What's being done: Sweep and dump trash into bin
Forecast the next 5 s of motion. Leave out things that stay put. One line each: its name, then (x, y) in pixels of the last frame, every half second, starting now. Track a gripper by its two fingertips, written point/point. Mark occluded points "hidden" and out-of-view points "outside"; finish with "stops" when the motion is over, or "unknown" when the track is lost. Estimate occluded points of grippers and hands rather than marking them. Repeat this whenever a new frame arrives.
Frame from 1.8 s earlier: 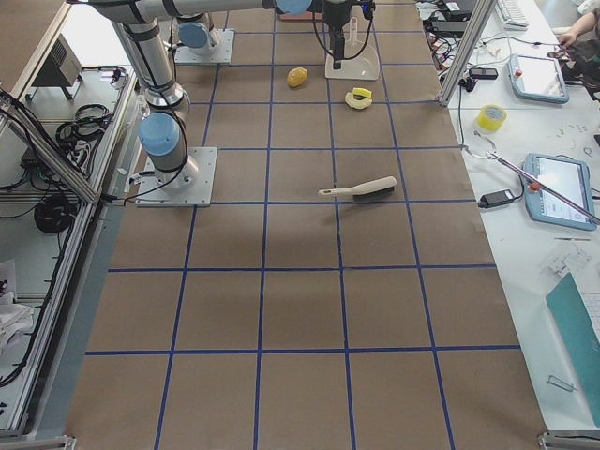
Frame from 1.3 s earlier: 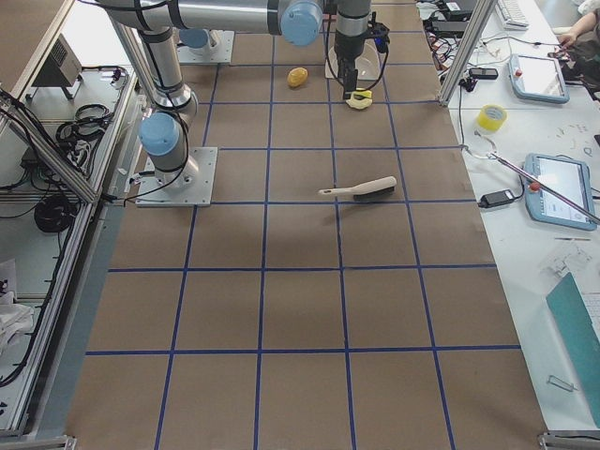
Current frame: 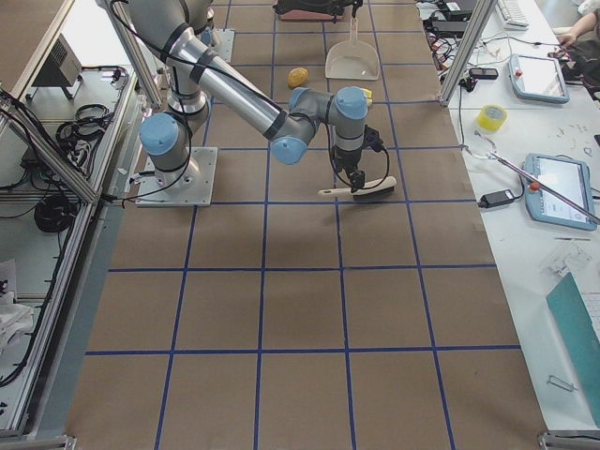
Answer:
beige hand brush: (366, 189) (366, 189) (366, 189) (364, 188) (363, 185) (363, 178) (360, 162) (352, 133) (349, 117) (348, 109) (346, 103)
robot's left gripper: (352, 19)/(334, 24) (359, 29)/(340, 29) (362, 29)/(344, 30) (362, 31)/(345, 32) (359, 34)/(350, 35) stops
robot's right gripper: (339, 173)/(354, 191) (335, 181)/(349, 199) (330, 186)/(342, 202) (331, 189)/(341, 202) (334, 193)/(338, 199) (334, 189)/(338, 195) (330, 165)/(332, 171) (321, 125)/(321, 130) (320, 108)/(319, 113) (319, 100)/(318, 105) (318, 93)/(316, 98)

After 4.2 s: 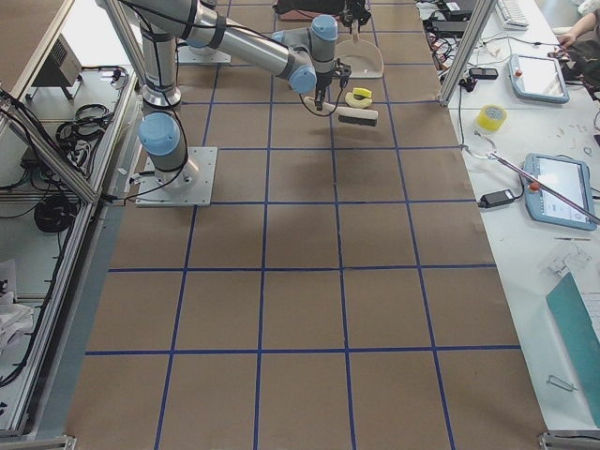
beige hand brush: (349, 113) (347, 107) (345, 101) (350, 91) (351, 79) (347, 71) (341, 66) (325, 71) (309, 76) (288, 80) (287, 82)
beige dustpan: (357, 58) (358, 59) (358, 59) (358, 59) (358, 59) (358, 59) (356, 58) (350, 52) (340, 47) (312, 50) (303, 53)
yellow-green sponge: (362, 93) (362, 92) (362, 92) (364, 80) (368, 68) (369, 65) (369, 61) (363, 55) (353, 50) (325, 54) (316, 57)
pale yellow curved scrap: (357, 101) (357, 99) (357, 97) (359, 86) (362, 75) (364, 71) (364, 67) (357, 61) (347, 57) (319, 60) (310, 63)
robot's left gripper: (358, 33)/(351, 34) (357, 34)/(351, 34) (358, 34)/(351, 35) (358, 34)/(351, 35) (358, 34)/(351, 35) (358, 34)/(351, 35) (358, 34)/(351, 35) (358, 29)/(351, 29) (343, 21)/(336, 22) (316, 24)/(310, 24) (307, 28)/(300, 28)
robot's right gripper: (320, 104)/(319, 109) (318, 95)/(316, 100) (318, 93)/(317, 98) (323, 85)/(322, 90) (324, 73)/(323, 77) (319, 62)/(318, 67) (317, 57)/(316, 62) (308, 58)/(306, 62) (278, 66)/(276, 71) (258, 69)/(256, 73) (260, 70)/(258, 74)

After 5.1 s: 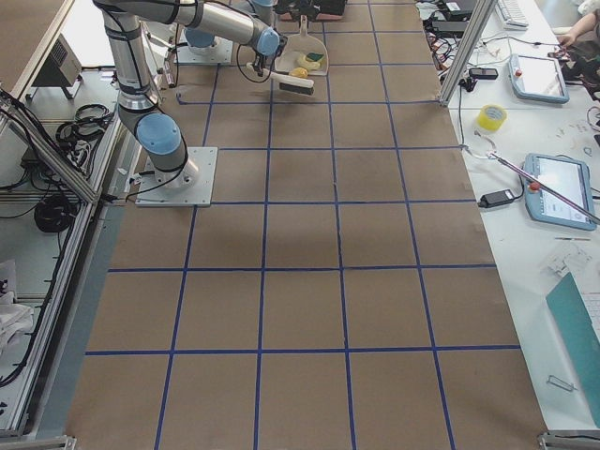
beige hand brush: (288, 82) (294, 73) (297, 67) (298, 62) (298, 62) (298, 64) (297, 66) (298, 69) (303, 67) (307, 65) (307, 64)
yellow-green sponge: (314, 58) (317, 57) (318, 55) (319, 53) (319, 53) (321, 53) (322, 53) (322, 52) (322, 49) (322, 46) (323, 44)
pale yellow curved scrap: (308, 64) (313, 62) (315, 61) (316, 60) (317, 60) (318, 59) (319, 59) (319, 59) (320, 56) stops
orange potato-shaped lump: (298, 74) (303, 65) (307, 59) (311, 54) (312, 54) (311, 56) (310, 57) (310, 57) (313, 57) stops
robot's right gripper: (262, 71)/(260, 76) (270, 64)/(268, 69) (272, 55)/(270, 59) (273, 49)/(271, 53) (273, 49)/(271, 53) (272, 53)/(270, 58) (272, 55)/(270, 59) (272, 60)/(270, 64) (273, 60)/(271, 64) (281, 58)/(279, 62) (282, 53)/(281, 57)

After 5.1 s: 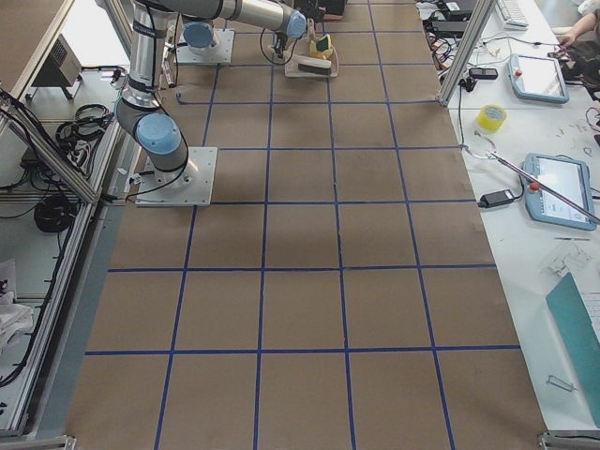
beige hand brush: (307, 64) (311, 64) (315, 65) (328, 80) (346, 111) (365, 149) (365, 163) (366, 178) (366, 190) stops
beige dustpan: (312, 56) (319, 49) (326, 41) (330, 16) hidden hidden hidden hidden hidden (367, 1) (365, 10)
yellow-green sponge: (323, 44) (329, 36) (334, 28) hidden hidden hidden hidden hidden hidden hidden hidden
pale yellow curved scrap: (321, 53) (327, 45) (333, 36) hidden hidden hidden hidden hidden hidden hidden hidden
orange potato-shaped lump: (316, 56) (322, 50) (328, 44) hidden hidden hidden hidden hidden hidden hidden hidden
robot's left gripper: (315, 30)/(308, 31) (315, 31)/(308, 32) (322, 25)/(315, 26) outside outside outside outside outside outside outside outside
robot's right gripper: (281, 53)/(280, 57) (278, 54)/(276, 58) (283, 53)/(281, 58) (294, 63)/(292, 67) (318, 101)/(317, 106) (331, 140)/(331, 146) (338, 167)/(338, 173) (335, 181)/(336, 188) (334, 187)/(334, 193) stops

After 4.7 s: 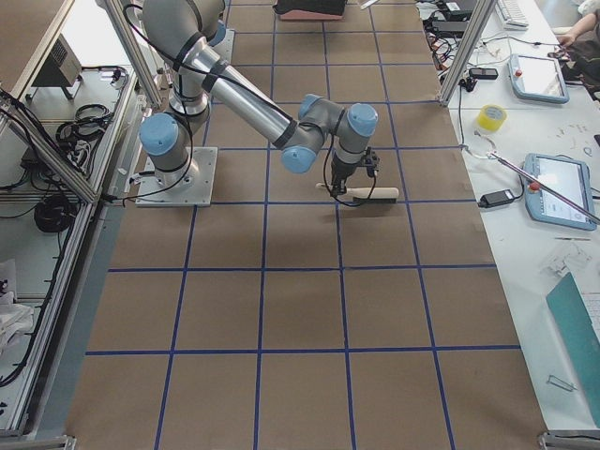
beige dustpan: (367, 1) (363, 18) (359, 35) (355, 52) (354, 56) stops
robot's left gripper: outside (370, 4)/(364, 8) (358, 29)/(351, 30) (356, 33)/(349, 33) (356, 35)/(349, 35) (358, 34)/(350, 34) (367, 20)/(347, 23) outside/(332, 5) outside outside outside
robot's right gripper: (333, 189)/(333, 196) (331, 190)/(332, 196) (331, 190)/(331, 196) (331, 188)/(332, 197) (332, 187)/(333, 201) (334, 185)/(335, 200) (346, 176)/(347, 194) (347, 144)/(349, 165) (332, 106)/(333, 125) (321, 67)/(319, 85) (320, 58)/(318, 76)

